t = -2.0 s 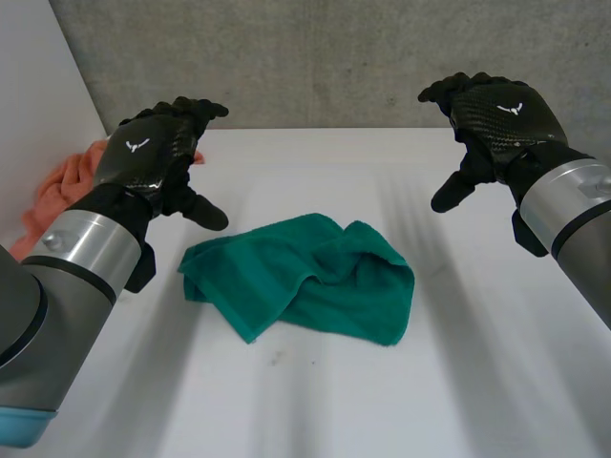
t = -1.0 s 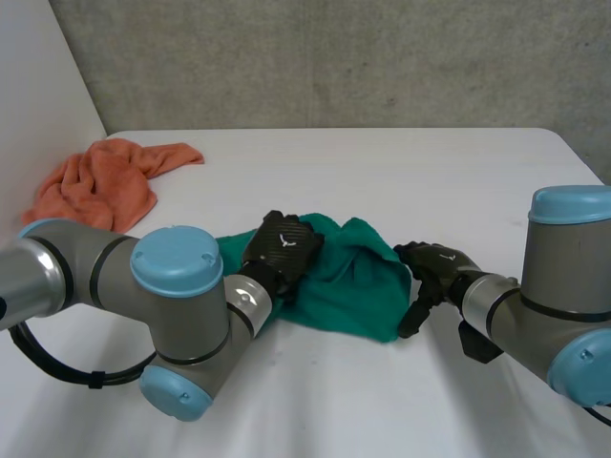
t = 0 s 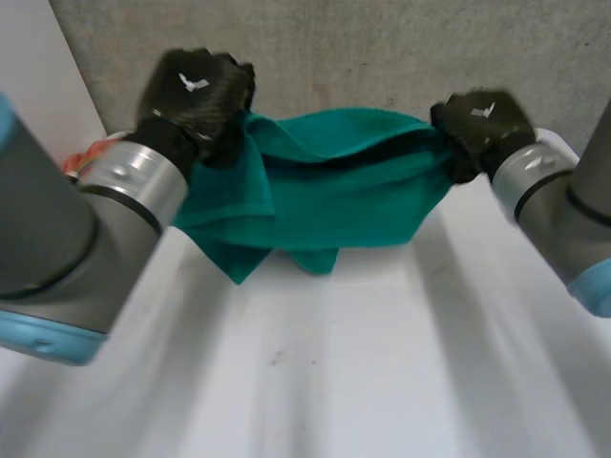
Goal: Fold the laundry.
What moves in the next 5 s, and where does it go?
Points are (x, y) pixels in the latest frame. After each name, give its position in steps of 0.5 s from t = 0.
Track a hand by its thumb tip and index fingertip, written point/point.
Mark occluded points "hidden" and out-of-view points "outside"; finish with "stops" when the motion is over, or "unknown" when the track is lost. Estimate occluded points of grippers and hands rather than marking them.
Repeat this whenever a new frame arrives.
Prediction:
green towel: (307, 186) (329, 260) (304, 182) (296, 170) (300, 202) (304, 233) (309, 247) (314, 249) stops
left robot hand: (231, 157)/(248, 113) (220, 210)/(232, 183) (207, 179)/(223, 146) (204, 195)/(217, 161) (206, 242)/(213, 209) (208, 289)/(210, 257) (198, 299)/(200, 269) (179, 286)/(186, 256) (160, 273)/(172, 243) (158, 274)/(169, 244) (151, 272)/(162, 243)
right robot hand: (456, 177)/(441, 143) (434, 189)/(416, 166) (428, 183)/(411, 160) (426, 205)/(410, 180) (427, 243)/(414, 217) (429, 282)/(417, 255) (442, 289)/(419, 253) (462, 275)/(420, 225) (483, 261)/(421, 197) (452, 282)/(398, 246) (445, 277)/(410, 254)

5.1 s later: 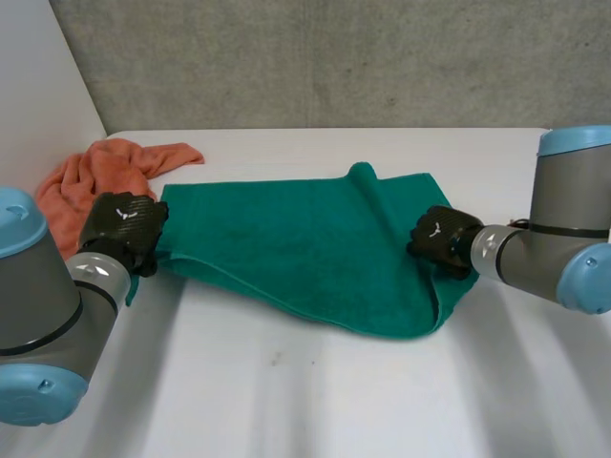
green towel: (318, 248) (333, 270) (347, 291) (353, 293) (354, 282) (354, 270) (354, 268) (354, 268) (354, 268) (373, 269) (400, 269)
left robot hand: (149, 272)/(160, 243) (147, 300)/(165, 271) (146, 328)/(170, 299) (152, 326)/(179, 288) (163, 304)/(191, 251) (174, 282)/(204, 214) (180, 256)/(205, 190) (182, 234)/(201, 167) (189, 243)/(209, 168) (189, 256)/(210, 175) (183, 254)/(205, 170)
right robot hand: (445, 275)/(414, 254) (497, 297)/(464, 272) (548, 320)/(515, 290) (563, 331)/(529, 289) (553, 334)/(519, 275) (542, 337)/(510, 260) (537, 342)/(505, 263) (536, 348)/(504, 268) (536, 345)/(508, 274) (569, 315)/(551, 272) (497, 249)/(470, 220)

